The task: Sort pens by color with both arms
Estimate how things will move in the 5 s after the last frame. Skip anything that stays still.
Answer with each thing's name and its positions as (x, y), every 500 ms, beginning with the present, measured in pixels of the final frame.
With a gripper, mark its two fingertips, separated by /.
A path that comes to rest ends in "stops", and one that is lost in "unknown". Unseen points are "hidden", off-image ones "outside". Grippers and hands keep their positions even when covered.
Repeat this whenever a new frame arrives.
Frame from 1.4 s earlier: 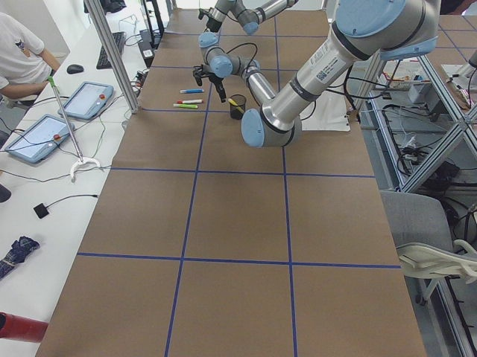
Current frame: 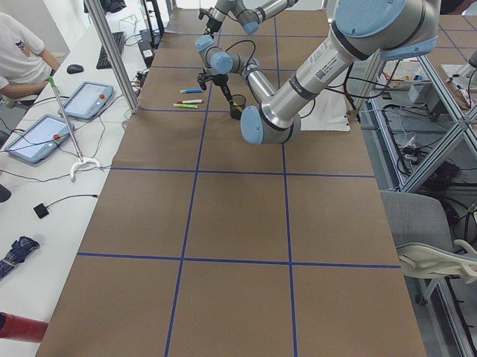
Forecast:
yellow marker pen: (237, 106) (237, 106) (235, 105) (213, 95) (192, 84) (178, 98) (177, 106) (177, 113) (178, 119) stops
robot's left gripper: (232, 104)/(229, 97) (232, 103)/(230, 100) (229, 97)/(228, 95) (220, 77)/(219, 74) (194, 75)/(193, 72) (184, 92)/(184, 89) (176, 105)/(175, 102) (178, 106)/(177, 101) (189, 106)/(189, 92) (198, 123)/(203, 110) (196, 159)/(205, 145)
robot's right gripper: (204, 52)/(203, 46) (205, 52)/(203, 46) (206, 52)/(204, 45) (206, 52)/(204, 46) (205, 51)/(204, 44) (206, 50)/(205, 44) (208, 49)/(206, 43) (208, 50)/(207, 43) (208, 50)/(207, 44) (208, 46)/(207, 40) (212, 36)/(210, 30)

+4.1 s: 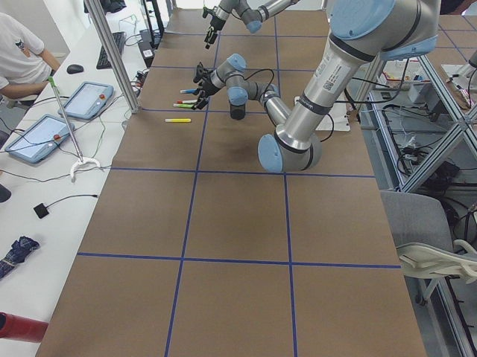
robot's left gripper: (192, 108)/(193, 95) (198, 129)/(204, 117) (196, 168)/(205, 153) (200, 208)/(206, 187) (204, 224)/(209, 202) (209, 223)/(212, 200) stops
robot's right gripper: (208, 50)/(207, 43) (209, 45)/(208, 39) (213, 33)/(211, 26) (215, 19)/(215, 13) (215, 15)/(214, 10) (220, 18)/(220, 12) (225, 17)/(224, 11) stops

